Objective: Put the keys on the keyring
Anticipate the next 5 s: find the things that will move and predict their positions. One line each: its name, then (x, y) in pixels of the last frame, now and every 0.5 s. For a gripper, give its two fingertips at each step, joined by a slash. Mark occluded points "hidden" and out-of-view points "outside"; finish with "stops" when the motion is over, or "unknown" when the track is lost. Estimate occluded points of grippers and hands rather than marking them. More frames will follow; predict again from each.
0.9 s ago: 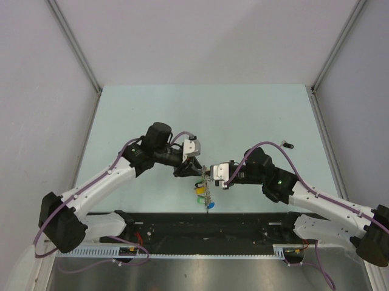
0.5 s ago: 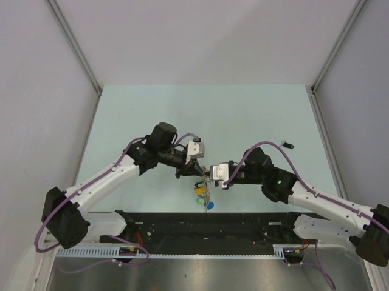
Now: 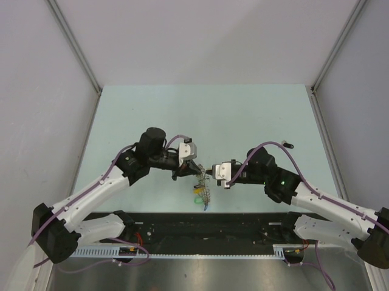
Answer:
large metal keyring with tagged keys: (204, 184) (206, 181) (206, 182) (205, 185) (204, 188) (204, 188) (203, 186) (203, 184) (203, 179) (194, 167) (191, 158)
key with yellow tag: (210, 171) (209, 168) (209, 169) (210, 172) (210, 174) (211, 174) (211, 174) (210, 172) (207, 168) (196, 158) (191, 149)
robot's left gripper: (201, 172)/(201, 172) (202, 166)/(202, 166) (197, 165)/(199, 173) (201, 164)/(202, 173) (205, 173)/(204, 178) (206, 178)/(206, 178) (203, 175)/(203, 175) (202, 171)/(202, 171) (202, 164)/(202, 164) (190, 151)/(190, 151) (177, 141)/(177, 141)
robot's right gripper: (206, 171)/(206, 171) (205, 169)/(205, 169) (205, 171)/(205, 171) (206, 173)/(206, 173) (206, 174)/(206, 174) (206, 175)/(206, 175) (208, 174)/(208, 174) (208, 172)/(208, 172) (205, 168)/(205, 168) (203, 155)/(205, 147) (218, 147)/(235, 132)

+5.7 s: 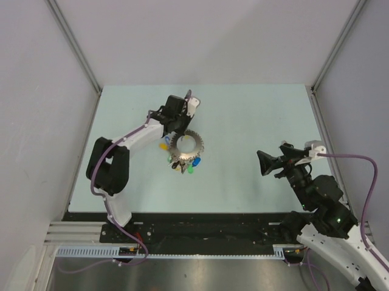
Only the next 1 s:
robot's left gripper: (184, 127)/(186, 128) (152, 108)/(173, 112) (104, 142)/(129, 143)
robot's right gripper: (258, 151)/(280, 146) (276, 149)/(300, 149) (287, 150)/(312, 153)

